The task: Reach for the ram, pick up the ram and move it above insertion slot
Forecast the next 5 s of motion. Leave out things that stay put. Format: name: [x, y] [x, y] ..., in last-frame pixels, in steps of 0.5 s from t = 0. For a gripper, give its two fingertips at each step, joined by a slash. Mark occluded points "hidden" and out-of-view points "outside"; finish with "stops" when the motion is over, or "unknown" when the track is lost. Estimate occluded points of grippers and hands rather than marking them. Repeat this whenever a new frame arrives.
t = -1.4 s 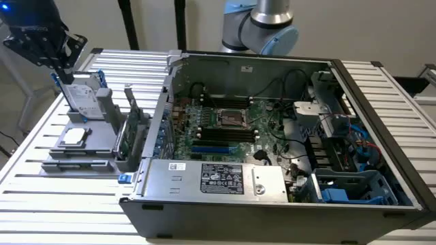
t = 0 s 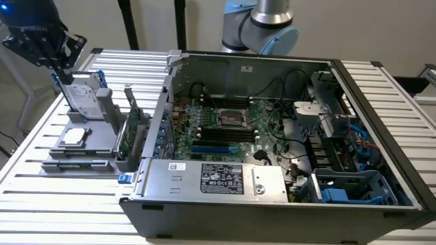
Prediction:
gripper: [71, 81]/[70, 81] [68, 86]/[68, 86] [63, 94]/[63, 94] [58, 104]/[58, 104] [55, 111]/[54, 111] stops

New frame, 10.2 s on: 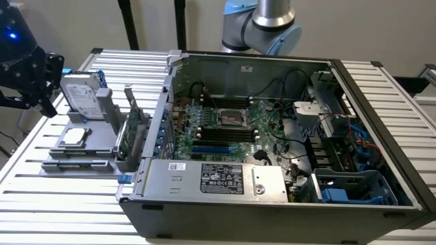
gripper: [52, 115]/[52, 115] [54, 116]/[54, 117] [56, 118]/[56, 118] [56, 118]/[56, 118] [57, 118]/[56, 118] [57, 118]/[57, 118] [57, 118]/[57, 119] [57, 118]/[57, 118] [58, 115]/[55, 122] [60, 113]/[55, 127] [62, 116]/[56, 130]

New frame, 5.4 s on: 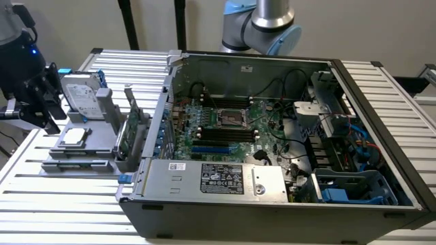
gripper: [62, 119]/[56, 133] [63, 122]/[57, 136] [64, 126]/[58, 139] [65, 129]/[60, 143] [67, 133]/[61, 147] [68, 137]/[63, 151] [69, 141]/[64, 154] [71, 144]/[66, 157] [73, 147]/[68, 160] [76, 150]/[71, 163] [77, 153]/[72, 166]

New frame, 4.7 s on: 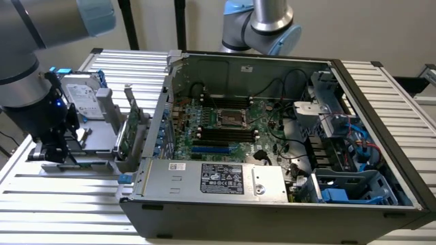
gripper: [77, 151]/[72, 164] [78, 154]/[73, 167] [79, 156]/[75, 170] [80, 159]/[76, 172] [81, 160]/[76, 173] [81, 160]/[77, 173] [82, 159]/[77, 171] [81, 160]/[78, 171] [80, 165]/[79, 167] stops

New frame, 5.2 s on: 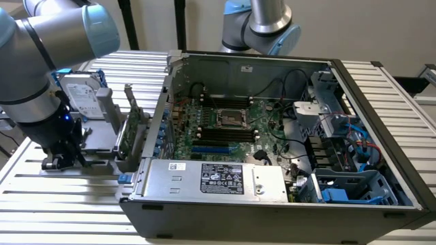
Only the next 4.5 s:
green RAM stick: [76, 165] [75, 163] [72, 159] [68, 154] [65, 148] [66, 142] [71, 135] [77, 128] [84, 121] [89, 115]
gripper: [80, 165]/[79, 166] [79, 163]/[78, 165] [77, 161]/[77, 162] [74, 156]/[73, 157] [71, 149]/[70, 151] [70, 143]/[70, 145] [75, 137]/[74, 138] [81, 130]/[80, 131] [88, 122]/[88, 124] [96, 114]/[96, 116]

